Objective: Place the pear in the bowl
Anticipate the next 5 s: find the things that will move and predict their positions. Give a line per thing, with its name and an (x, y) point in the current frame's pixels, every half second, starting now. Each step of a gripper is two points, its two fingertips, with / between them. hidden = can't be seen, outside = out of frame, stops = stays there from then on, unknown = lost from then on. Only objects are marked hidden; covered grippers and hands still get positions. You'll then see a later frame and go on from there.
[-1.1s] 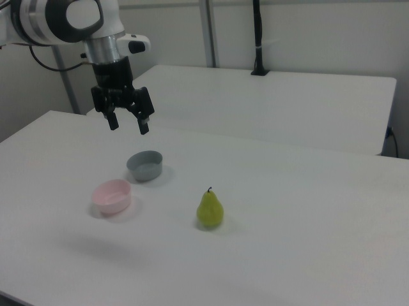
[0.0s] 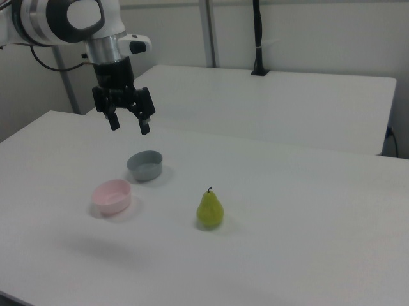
green pear: (210, 210) (210, 210) (210, 210) (210, 210) (210, 210) (210, 210) (210, 208) (210, 195) (209, 182) (207, 169) (202, 155)
gripper: (146, 133)/(118, 129) (171, 140)/(141, 137) (197, 150)/(165, 147) (214, 185)/(183, 182) (224, 213)/(194, 209) (226, 214)/(197, 210) (225, 214)/(197, 211) (223, 212)/(200, 209) (224, 205)/(201, 203) (220, 167)/(197, 165) (214, 159)/(190, 159)

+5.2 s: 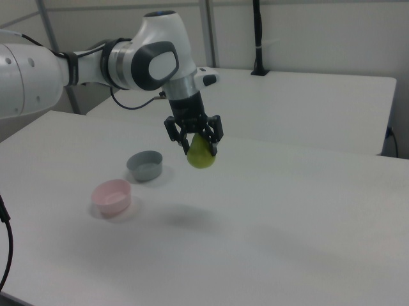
green pear: (201, 150) (156, 138) (116, 131) (105, 155) (99, 174) (106, 182) (111, 189) (114, 193) (114, 190) stops
gripper: (214, 155)/(190, 154) (185, 140)/(163, 139) (122, 132)/(100, 132) (105, 152)/(83, 153) (113, 180)/(92, 179) (118, 185)/(97, 184) (122, 186)/(101, 186) (124, 184)/(100, 183) (124, 181)/(98, 180) (114, 137)/(87, 137) (126, 122)/(99, 121)

